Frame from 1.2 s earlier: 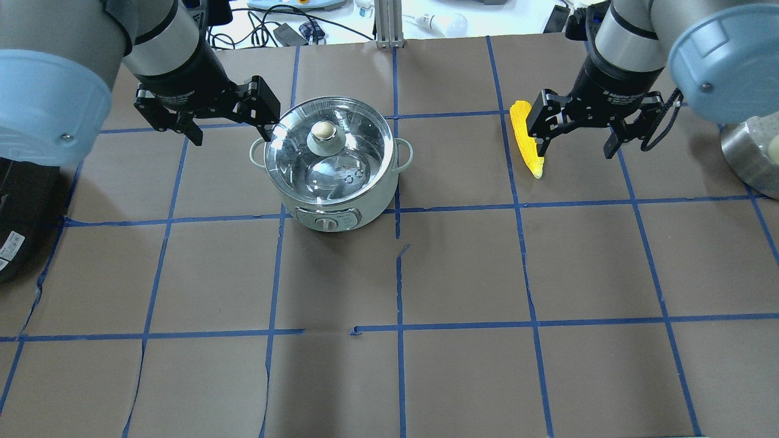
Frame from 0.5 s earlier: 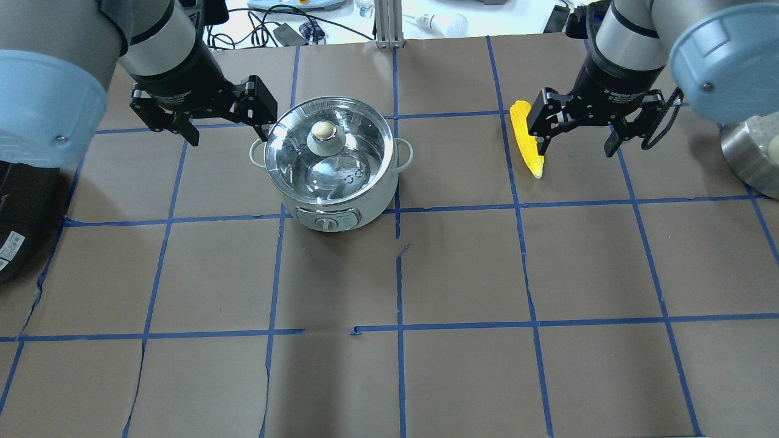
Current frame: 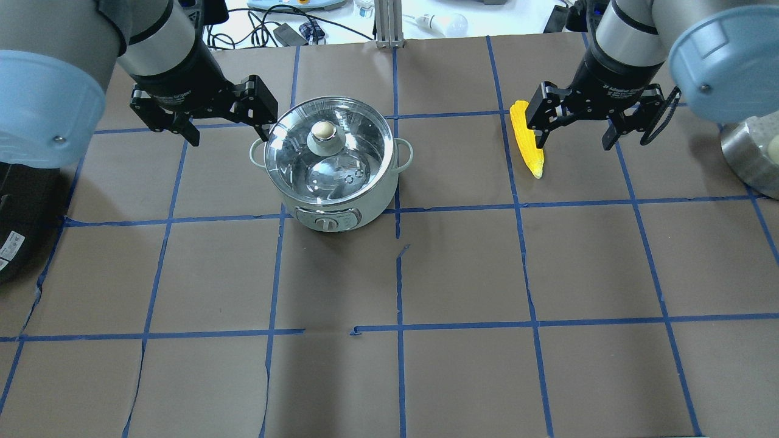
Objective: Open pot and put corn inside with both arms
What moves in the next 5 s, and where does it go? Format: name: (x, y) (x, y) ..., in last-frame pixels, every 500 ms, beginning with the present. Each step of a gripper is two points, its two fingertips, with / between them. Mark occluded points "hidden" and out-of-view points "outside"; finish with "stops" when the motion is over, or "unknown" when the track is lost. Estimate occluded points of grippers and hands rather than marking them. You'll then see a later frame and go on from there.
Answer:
glass pot lid: (330, 150) (330, 150) (330, 150) (330, 150) (330, 150) (330, 150) (330, 150) (328, 147) (319, 135) (309, 123) (225, 118)
robot's left gripper: (201, 141)/(264, 136) (199, 140)/(263, 135) (197, 139)/(261, 135) (208, 125)/(268, 120) (268, 128)/(321, 125) (300, 129)/(349, 126) (306, 134)/(348, 132) (309, 133)/(343, 131) (312, 129)/(337, 128) (288, 104)/(314, 101) (198, 94)/(224, 93)
robot's right gripper: (541, 143)/(602, 145) (540, 145)/(601, 147) (540, 142)/(602, 144) (538, 143)/(599, 145) (539, 134)/(601, 136) (533, 133)/(590, 135) (541, 123)/(591, 119) (533, 119)/(576, 113) (522, 130)/(561, 125) (517, 134)/(553, 130) (522, 135)/(540, 134)

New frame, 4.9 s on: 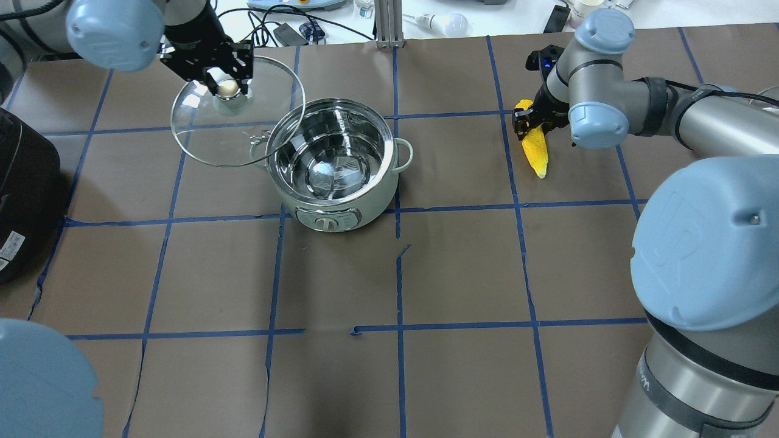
glass pot lid: (237, 111) (167, 152) (165, 195) (170, 213) stops
yellow corn cob: (532, 139) (533, 123) (472, 98) (390, 113) (349, 137) (336, 148) (327, 157) (330, 160) stops
robot's left gripper: (217, 92)/(243, 90) (141, 132)/(165, 133) (148, 183)/(169, 185) (149, 196)/(170, 197) (149, 196)/(171, 198) (148, 197)/(170, 198) (128, 176)/(171, 180) (127, 129)/(177, 137) (170, 115)/(232, 119) (184, 114)/(248, 116) (176, 114)/(239, 111)
robot's right gripper: (520, 135)/(544, 133) (525, 120)/(539, 119) (464, 82)/(480, 82) (377, 99)/(394, 99) (332, 130)/(349, 129) (320, 140)/(343, 138) (322, 121)/(370, 118) (409, 91)/(461, 89) (516, 89)/(574, 87) (541, 104)/(601, 104) (544, 101)/(605, 101)

